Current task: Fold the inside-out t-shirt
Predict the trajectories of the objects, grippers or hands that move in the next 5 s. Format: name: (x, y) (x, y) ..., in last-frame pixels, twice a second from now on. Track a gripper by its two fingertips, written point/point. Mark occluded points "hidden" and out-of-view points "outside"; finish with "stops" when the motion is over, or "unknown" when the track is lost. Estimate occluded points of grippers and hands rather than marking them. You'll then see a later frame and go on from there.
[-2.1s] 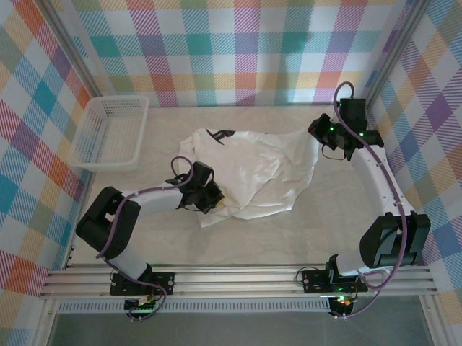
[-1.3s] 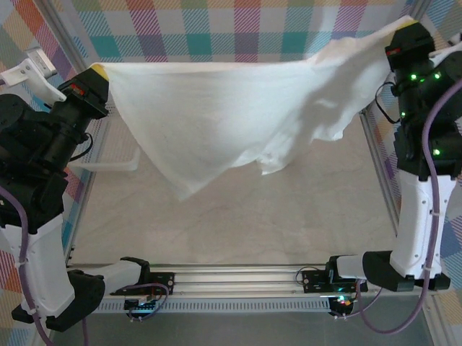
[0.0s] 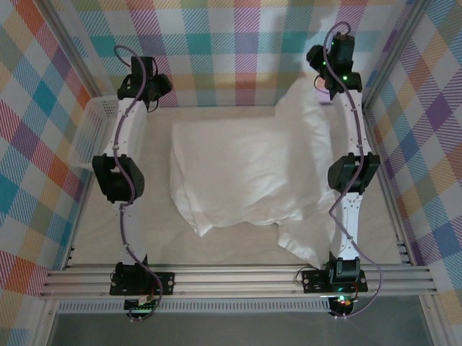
white t-shirt: (260, 171) (261, 181) (259, 175) (257, 164) (257, 164) (257, 164) (257, 164) (255, 161) (255, 159) (255, 157) (255, 149)
robot's left gripper: (157, 87)/(164, 82) (197, 120)/(197, 120) (199, 160)/(199, 160) (194, 129)/(194, 129) (181, 113)/(187, 109) (177, 166)/(183, 163) (174, 167)/(181, 164) (184, 188)/(190, 185) (200, 201)/(206, 199) (201, 202)/(202, 201) (179, 164)/(179, 164)
robot's right gripper: (314, 50)/(320, 56) (310, 98)/(316, 102) (305, 167)/(305, 167) (294, 140)/(294, 140) (318, 161)/(322, 165) (313, 240)/(321, 249) (310, 236)/(316, 243) (311, 223)/(311, 223) (305, 200)/(305, 200) (307, 198)/(307, 198) (335, 162)/(335, 163)

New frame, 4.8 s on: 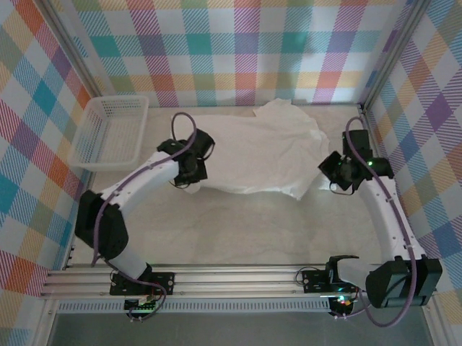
white t-shirt: (254, 151) (256, 147) (256, 147) (256, 147) (257, 145) (258, 143) (262, 157) (263, 160) (263, 160) (266, 150) (270, 138)
robot's left gripper: (191, 178)/(191, 178) (172, 151)/(173, 151) (185, 156)/(190, 155) (194, 166)/(202, 167) (186, 165)/(186, 165) (157, 163)/(157, 163) (176, 182)/(179, 181) (186, 195)/(192, 193) (193, 196)/(199, 194) (193, 173)/(194, 173) (132, 58)/(132, 58)
robot's right gripper: (327, 171)/(327, 171) (343, 161)/(343, 161) (329, 152)/(329, 153) (323, 152)/(324, 152) (326, 152)/(326, 152) (350, 146)/(350, 146) (354, 159)/(354, 159) (341, 168)/(341, 168) (336, 167)/(336, 168) (335, 149)/(335, 149) (395, 37)/(395, 37)

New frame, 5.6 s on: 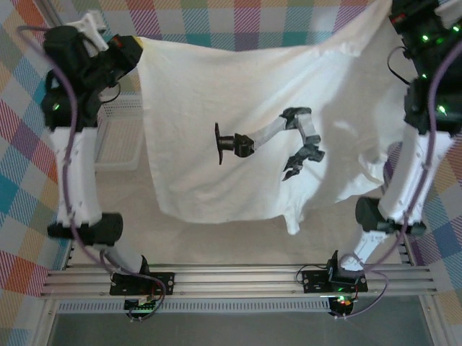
white t-shirt: (274, 124) (253, 94) (251, 110) (247, 151) (252, 184) (250, 183) (248, 180) (245, 177) stops
robot's left gripper: (137, 42)/(137, 42) (127, 26)/(127, 26) (170, 135)/(170, 135) (164, 184)/(164, 184) (162, 180)/(174, 172) (190, 162)/(191, 162) (190, 133)/(191, 133) (184, 136)/(188, 134) (149, 169)/(165, 163) (138, 197)/(161, 185) (149, 224)/(163, 212)
robot's right gripper: outside outside (321, 112)/(321, 112) (321, 187)/(321, 188) (330, 167)/(335, 180) (310, 175)/(310, 175) (300, 180)/(300, 181) (317, 178)/(321, 184) (319, 206)/(324, 212) (321, 207)/(321, 207) (330, 195)/(330, 195)

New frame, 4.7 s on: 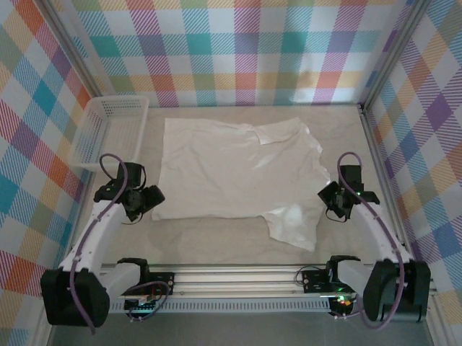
white t-shirt: (245, 176) (245, 175) (245, 175) (248, 181) (248, 168) (248, 168) (248, 168) (247, 166) (245, 164) (245, 177) (245, 197)
robot's left gripper: (140, 210)/(158, 199) (154, 224)/(164, 215) (162, 215)/(162, 215) (153, 209)/(153, 209) (157, 182)/(157, 182) (155, 188)/(163, 183) (163, 188)/(176, 180) (170, 189)/(183, 182) (180, 174)/(182, 174) (180, 182)/(180, 182) (171, 201)/(179, 196)
robot's right gripper: (327, 198)/(327, 198) (330, 195)/(330, 196) (329, 196)/(329, 196) (333, 212)/(333, 212) (330, 185)/(330, 185) (322, 176)/(328, 182) (308, 216)/(315, 222) (301, 167)/(301, 167) (313, 175)/(315, 178) (325, 192)/(325, 192) (320, 188)/(324, 192)

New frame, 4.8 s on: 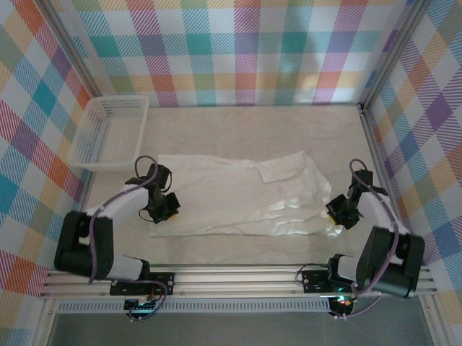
white t-shirt: (245, 197) (245, 197) (245, 197) (245, 196) (245, 195) (245, 194) (245, 193) (245, 192) (245, 192) (245, 192) (252, 189)
robot's left gripper: (174, 214)/(174, 214) (177, 182)/(189, 176) (176, 187)/(188, 181) (175, 187)/(188, 182) (175, 189)/(187, 184) (182, 188)/(194, 183) (188, 189)/(203, 183) (183, 190)/(198, 184) (182, 191)/(197, 185) (174, 190)/(191, 184) (164, 157)/(183, 153)
robot's right gripper: (331, 217)/(331, 218) (273, 171)/(280, 173) (261, 177)/(271, 177) (272, 157)/(272, 157) (281, 130)/(292, 126) (287, 173)/(298, 173) (288, 162)/(288, 162) (295, 125)/(309, 126) (303, 151)/(316, 150) (303, 153)/(304, 153) (320, 146)/(320, 146)

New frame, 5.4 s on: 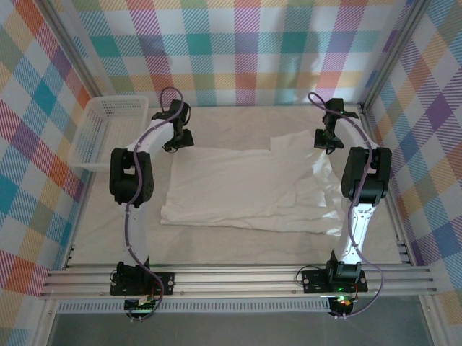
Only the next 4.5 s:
white t-shirt: (257, 186) (257, 186) (257, 186) (256, 190) (256, 193) (256, 197) stops
robot's left gripper: (172, 147)/(185, 144) (172, 151)/(182, 148) (176, 149)/(176, 149) (170, 145)/(170, 145) (161, 167)/(162, 167) (164, 183)/(164, 183) (162, 177)/(173, 170) (163, 172)/(177, 165) (164, 170)/(178, 163) (176, 171)/(191, 165)
robot's right gripper: (325, 147)/(325, 147) (324, 147)/(324, 147) (324, 145)/(324, 146) (325, 144)/(325, 144) (331, 166)/(331, 166) (332, 182)/(332, 183) (321, 153)/(333, 160) (313, 159)/(313, 159) (331, 169)/(331, 169) (302, 162)/(312, 167)

